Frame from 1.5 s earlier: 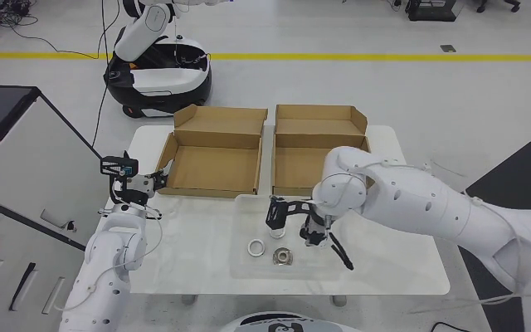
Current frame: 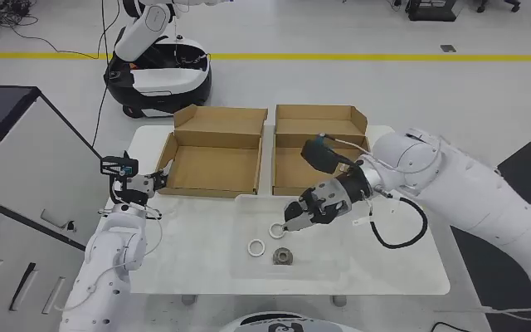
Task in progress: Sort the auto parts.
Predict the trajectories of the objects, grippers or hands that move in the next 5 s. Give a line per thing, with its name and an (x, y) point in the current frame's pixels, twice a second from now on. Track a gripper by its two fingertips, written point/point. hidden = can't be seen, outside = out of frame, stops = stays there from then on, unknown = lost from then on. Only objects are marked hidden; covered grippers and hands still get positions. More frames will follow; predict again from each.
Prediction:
small silver bolt: (284, 227) (288, 220) (292, 212) (312, 211) (346, 219) (351, 227) (426, 222) (382, 207) (381, 206) (379, 205) (377, 203)
robot's right gripper: (284, 226)/(284, 226) (280, 232)/(280, 231) (288, 215)/(287, 214) (314, 208)/(313, 207) (344, 218)/(343, 217) (350, 225)/(348, 224) (421, 222)/(418, 222) (380, 209)/(378, 208) (381, 201)/(379, 200) (385, 197)/(383, 197) (374, 205)/(372, 204)

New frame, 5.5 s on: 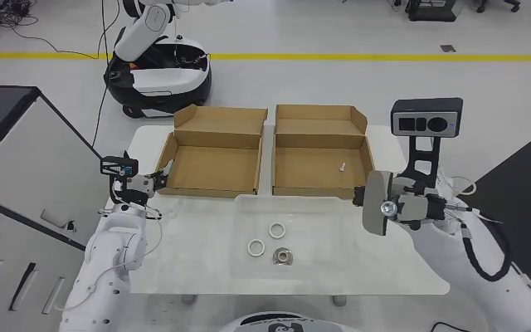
small silver bolt: (388, 208) (365, 181) (313, 119) (316, 96) (305, 87) hidden hidden hidden hidden hidden hidden
robot's right gripper: (386, 210)/(384, 209) (366, 185)/(364, 185) (313, 122)/(313, 122) (321, 96)/(321, 96) (301, 86)/(302, 86) (308, 102)/(308, 103) (312, 121)/(313, 121) (311, 142)/(312, 142) (314, 149)/(314, 149) (322, 160)/(323, 160) (325, 166)/(325, 166)

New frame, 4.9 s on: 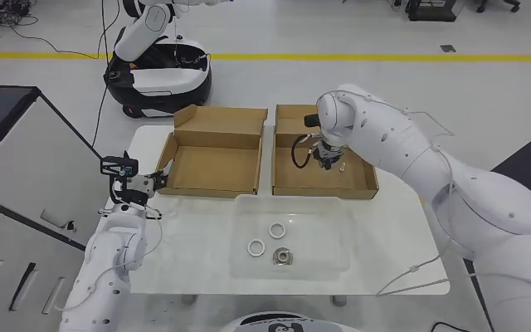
robot's right gripper: (323, 165)/(324, 165) (326, 169)/(326, 169) (324, 173)/(325, 173) (325, 173)/(325, 173) (324, 176)/(325, 176) (313, 174)/(333, 174) (304, 156)/(343, 155) (280, 128)/(325, 133) (281, 115)/(321, 134) (313, 111)/(339, 136) (352, 119)/(365, 143)

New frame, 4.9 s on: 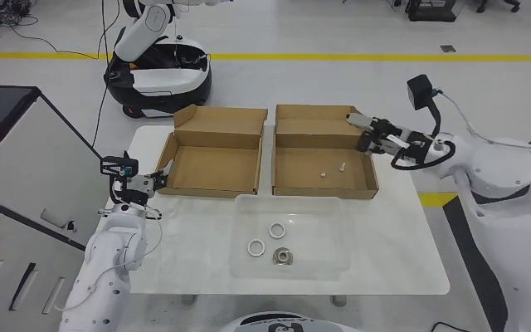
robot's left gripper: (123, 155)/(176, 162) (123, 155)/(176, 162) (123, 155)/(176, 162) (126, 152)/(179, 163) (155, 124)/(206, 151) (196, 121)/(237, 163) (227, 139)/(255, 191) (227, 138)/(255, 190) (256, 146)/(273, 204) (268, 165)/(269, 225) (263, 190)/(257, 247)
robot's right gripper: (345, 116)/(359, 140) (363, 123)/(374, 142) stops

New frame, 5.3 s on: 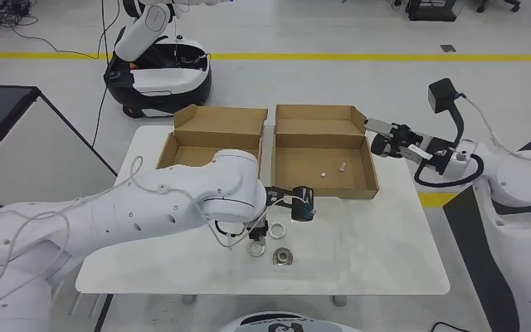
robot's left gripper: (265, 191)/(260, 248) (270, 197)/(267, 255) (278, 204)/(275, 261) (280, 222)/(278, 259) (281, 233)/(279, 262) (288, 239)/(287, 268) (291, 243)/(291, 273) (286, 243)/(287, 273) (280, 243)/(282, 274) (279, 246)/(280, 270) (276, 240)/(278, 264)

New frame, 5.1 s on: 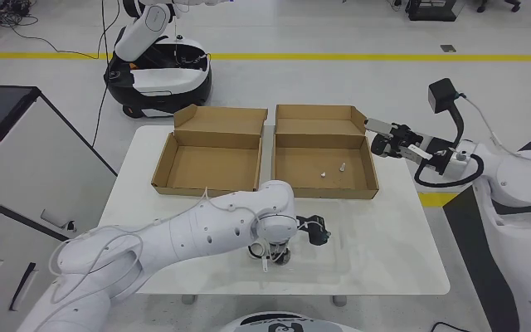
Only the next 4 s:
round metal flange: (281, 256) (281, 256) (281, 256) (281, 256) (281, 256) (281, 255) (280, 255) (281, 249) (281, 237)
robot's left gripper: (277, 240)/(278, 265) (278, 241)/(279, 266) (279, 245)/(279, 267) (279, 245)/(280, 266) (279, 243)/(280, 264) (277, 242)/(278, 262) (277, 249)/(277, 257) (279, 244)/(279, 253) (278, 230)/(277, 239)

